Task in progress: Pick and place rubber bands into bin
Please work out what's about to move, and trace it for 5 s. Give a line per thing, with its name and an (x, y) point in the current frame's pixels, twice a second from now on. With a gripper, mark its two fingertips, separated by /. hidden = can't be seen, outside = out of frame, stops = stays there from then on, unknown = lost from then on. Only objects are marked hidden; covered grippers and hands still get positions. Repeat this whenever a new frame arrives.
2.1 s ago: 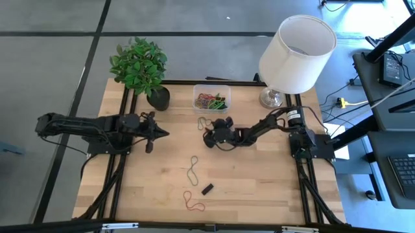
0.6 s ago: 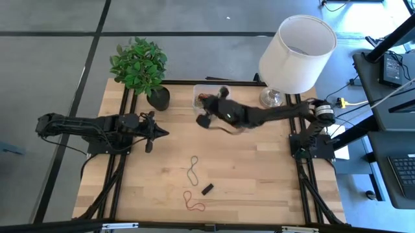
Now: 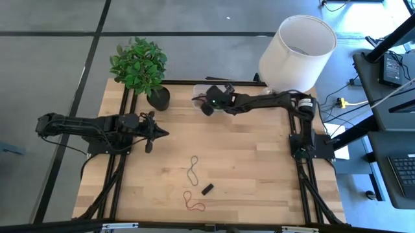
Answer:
tan rubber band: (177, 194) (177, 194) (177, 194) (177, 194) (177, 194) hidden hidden hidden hidden hidden (216, 152)
robot's left gripper: (169, 134)/(169, 134) (169, 134)/(169, 134) (169, 136)/(169, 136) (173, 143)/(173, 143) (175, 167)/(175, 167) (165, 182)/(166, 184) (164, 188)/(170, 190) (165, 191)/(169, 192) (178, 181)/(178, 181) (198, 161)/(198, 161) (217, 149)/(217, 150)
robot's right gripper: (211, 94)/(212, 93) (211, 96)/(215, 93) (211, 97)/(217, 93) (223, 127)/(225, 124) (239, 160)/(240, 158) (240, 163)/(241, 162) (243, 166)/(243, 166) (244, 166)/(244, 165) (243, 166)/(243, 166) (229, 163)/(230, 158) (217, 160)/(219, 150)

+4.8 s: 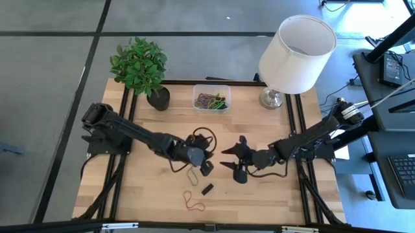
tan rubber band: (213, 157) (221, 144) (217, 137) (214, 122) (211, 103) (207, 103) (205, 103) stops
robot's left gripper: (212, 155)/(212, 155) (224, 142)/(224, 143) (221, 136)/(221, 137) (196, 125)/(196, 130) (173, 134)/(173, 136) (165, 140)/(165, 140) (165, 138)/(165, 138) (166, 135)/(166, 135) (177, 144)/(177, 144) (191, 156)/(191, 157) (192, 157)/(196, 163)
robot's right gripper: (220, 163)/(221, 153) (214, 152)/(217, 142) (214, 138)/(214, 138) (212, 125)/(212, 125) (208, 87)/(208, 87) (204, 88)/(204, 87) (200, 90)/(206, 87) (210, 97)/(215, 93) (227, 132)/(227, 132) (245, 161)/(245, 161) (250, 170)/(251, 170)

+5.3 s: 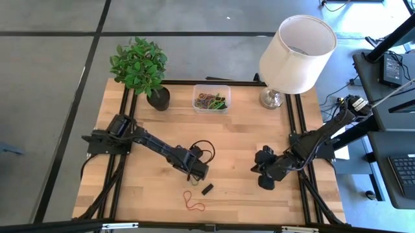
gray-green rubber band: (193, 171) (193, 170) (205, 130) (205, 102) (204, 102) (204, 102) (203, 103) (203, 103) (203, 103) hidden hidden
robot's left gripper: (189, 160)/(195, 166) (191, 163)/(191, 164) (207, 123)/(207, 123) (209, 93)/(209, 93) (207, 95)/(208, 98) (209, 94)/(211, 97) (205, 89)/(206, 91) (203, 92)/(208, 96) (201, 92)/(205, 98) (201, 99)/(204, 103) (205, 104)/(207, 106)
robot's right gripper: (251, 171)/(251, 171) (250, 167)/(250, 167) (246, 155)/(246, 155) (243, 142)/(243, 141) (242, 134)/(242, 134) (241, 138)/(242, 137) (243, 154)/(243, 154) (243, 154)/(243, 153) (242, 148)/(242, 148) (242, 149)/(242, 149) (242, 151)/(242, 151)

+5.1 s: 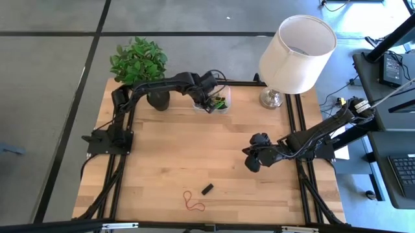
robot's left gripper: (205, 103)/(207, 106) (211, 116)/(211, 116) (197, 137)/(197, 137) (172, 144)/(172, 144) (166, 141)/(166, 141) (166, 139)/(166, 139) (165, 132)/(165, 132) stops
robot's right gripper: (242, 152)/(243, 151) (244, 154)/(244, 153) (237, 160)/(237, 160) (221, 173)/(222, 172) (216, 183)/(217, 177) (213, 193)/(212, 184) (213, 193)/(211, 183) (211, 195)/(209, 185) (210, 188)/(210, 187) (203, 154)/(203, 154) (195, 112)/(195, 112)

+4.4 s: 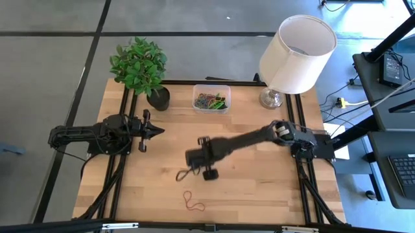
robot's right gripper: (204, 162)/(204, 162) (196, 120)/(196, 120) (198, 93)/(198, 93) (205, 90)/(207, 87) (204, 101)/(207, 96) (201, 152)/(201, 151) (199, 194)/(198, 189) (187, 206)/(185, 195) (189, 203)/(188, 196) (188, 194)/(188, 194) (192, 168)/(192, 168)

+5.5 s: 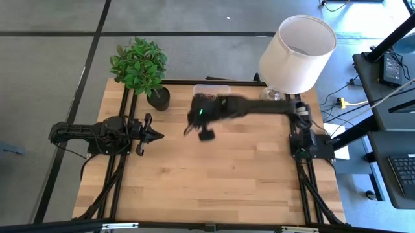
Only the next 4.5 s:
robot's right gripper: (191, 124)/(191, 124) (208, 87)/(208, 87) (211, 96)/(212, 94) (213, 99)/(214, 96) (209, 106)/(209, 106) (202, 129)/(202, 129) (210, 151)/(210, 151) (227, 148)/(227, 148) (248, 139)/(248, 139) (264, 128)/(264, 128)

